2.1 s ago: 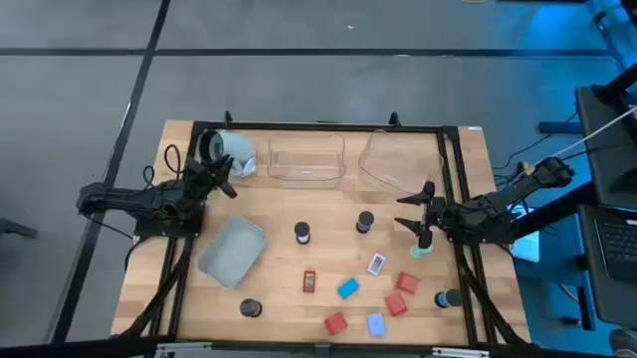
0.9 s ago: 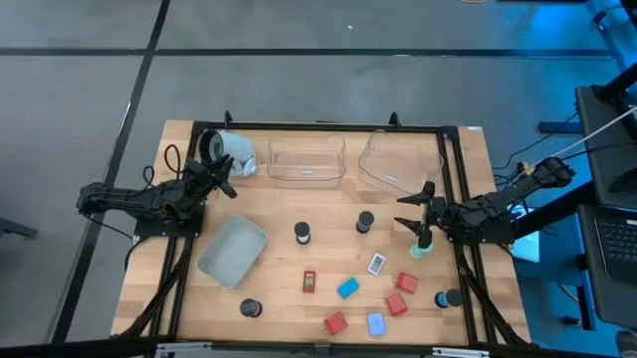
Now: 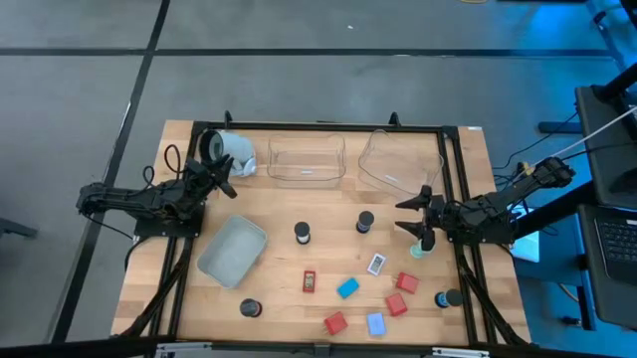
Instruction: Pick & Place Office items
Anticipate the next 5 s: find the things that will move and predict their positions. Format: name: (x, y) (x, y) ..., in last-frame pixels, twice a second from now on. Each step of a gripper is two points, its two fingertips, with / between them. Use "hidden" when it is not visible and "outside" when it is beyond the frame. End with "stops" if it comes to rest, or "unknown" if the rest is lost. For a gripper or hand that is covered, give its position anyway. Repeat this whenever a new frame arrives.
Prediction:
dark blue bottle with black cap: (364, 222) (364, 222) (364, 222) (364, 222) (364, 222) (364, 222) (364, 222) (364, 222) (365, 210) (367, 195) (372, 182)
robot's right gripper: (395, 223)/(395, 206) (397, 217)/(397, 201) (398, 210)/(399, 196) (382, 207)/(388, 189) (368, 229)/(371, 207) (366, 231)/(367, 207) (363, 230)/(365, 206) (362, 228)/(363, 213) (360, 227)/(362, 214) (358, 206)/(362, 192) (384, 150)/(394, 140)

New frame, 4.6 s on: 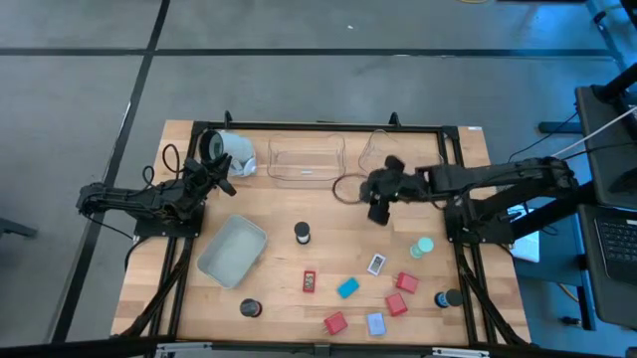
dark blue bottle with black cap: (367, 192) (373, 179) (379, 167) (385, 154) stops
robot's right gripper: (363, 195)/(368, 182) (383, 148)/(393, 139) (381, 149)/(390, 143) (381, 154)/(390, 149) (377, 154)/(389, 146) (381, 157)/(395, 146) (397, 217)/(407, 205) (409, 241)/(424, 227) (416, 253)/(431, 237) (419, 253)/(430, 240) (421, 252)/(429, 242)

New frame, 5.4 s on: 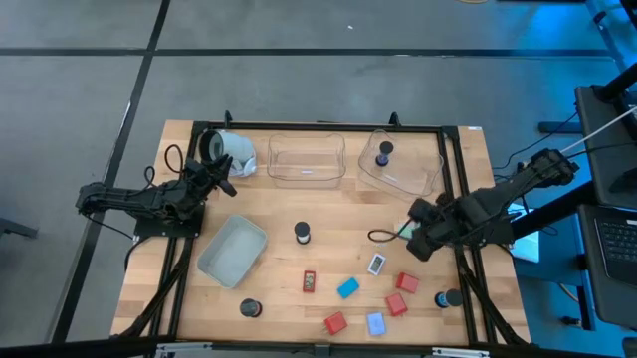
mint green bottle: (408, 230) hidden hidden hidden hidden hidden (420, 167) stops
robot's left gripper: (229, 155)/(233, 157) (229, 155)/(233, 157) (229, 155)/(233, 157) (229, 155)/(233, 157) (229, 155)/(233, 157) (229, 155)/(233, 157) (229, 155)/(233, 157) (244, 168)/(246, 171) (246, 171)/(247, 174) stops
robot's right gripper: (414, 234)/(422, 222) (411, 177)/(422, 166) (418, 172)/(428, 163) (416, 173)/(425, 164) (414, 173)/(424, 161) (419, 172)/(433, 157) (415, 189)/(431, 177) (402, 232)/(409, 214) (411, 274)/(420, 253) (407, 290)/(417, 268) (404, 294)/(415, 272)

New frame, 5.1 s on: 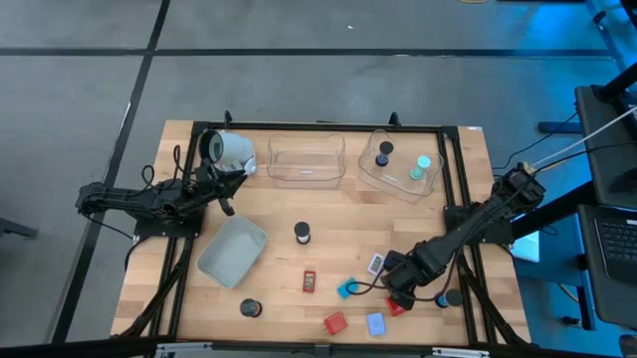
small red box: hidden hidden hidden hidden hidden (350, 208) (321, 162) (312, 152) stops
robot's left gripper: (246, 172)/(248, 176) (246, 172)/(248, 176) (246, 172)/(248, 176) (246, 171)/(248, 175) (244, 175)/(245, 181) (241, 169)/(245, 186) (277, 158)/(285, 174) (309, 150)/(319, 165) (310, 151)/(319, 162) stops
robot's right gripper: (404, 295)/(414, 272) (400, 291)/(409, 267) (403, 291)/(412, 269) (404, 287)/(409, 275) (389, 272)/(394, 258) (344, 197)/(354, 184) (308, 151)/(316, 141) (307, 156)/(313, 147) (306, 160)/(312, 150) (305, 162)/(312, 150) (305, 179)/(312, 160)

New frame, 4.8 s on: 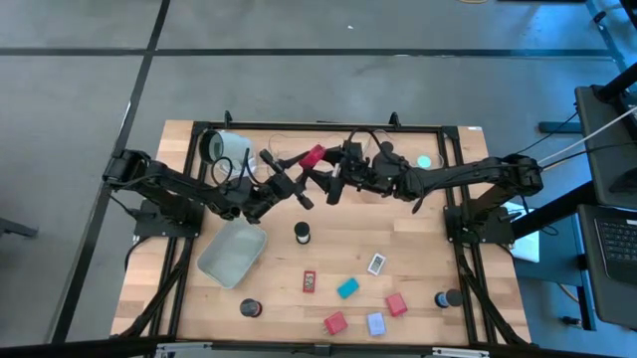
small red box: (313, 157) (309, 152) (306, 150) (306, 161) (312, 162) (319, 161) (324, 163) stops
robot's left gripper: (310, 153)/(316, 160) (307, 148)/(313, 155) (306, 150)/(310, 155) (304, 163)/(308, 168) (311, 162)/(315, 167) (322, 163)/(325, 168) (323, 162)/(328, 169) (319, 149)/(325, 158) (323, 176)/(325, 189) (323, 211)/(323, 225) (321, 217)/(322, 231)
robot's right gripper: (303, 169)/(310, 154) (335, 184)/(345, 167) (357, 190)/(369, 173) (357, 190)/(370, 172) (358, 186)/(371, 168) (359, 181)/(373, 163) (359, 182)/(372, 163) (359, 189)/(371, 170) (382, 242)/(380, 216) (387, 266)/(375, 242) (386, 270)/(370, 251)

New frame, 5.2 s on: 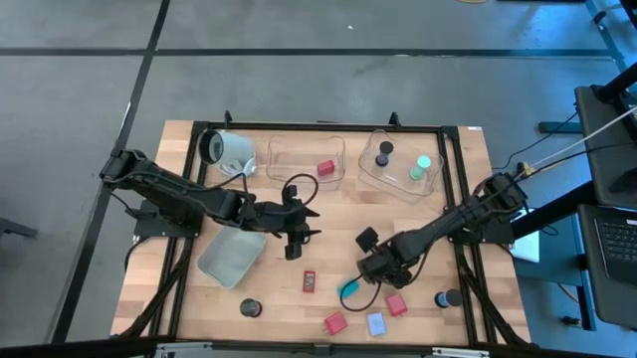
small white box with dark label: hidden hidden hidden hidden hidden hidden (354, 225) (347, 200) (343, 188) stops
robot's left gripper: (320, 216)/(322, 230) (320, 214)/(322, 229) (320, 215)/(322, 229) (320, 215)/(322, 229) (320, 214)/(322, 229) (320, 214)/(322, 229) (321, 212)/(322, 227) (325, 189)/(330, 205) (327, 179)/(334, 191) (332, 178)/(339, 188) (336, 179)/(341, 189)
robot's right gripper: (382, 268)/(367, 251) (378, 279)/(369, 268) (378, 278)/(368, 265) (380, 274)/(368, 261) (380, 272)/(372, 263) (373, 263)/(368, 254) (349, 230)/(350, 218) (341, 194)/(346, 182) (341, 187)/(345, 175) (339, 187)/(342, 177) (334, 191)/(336, 180)

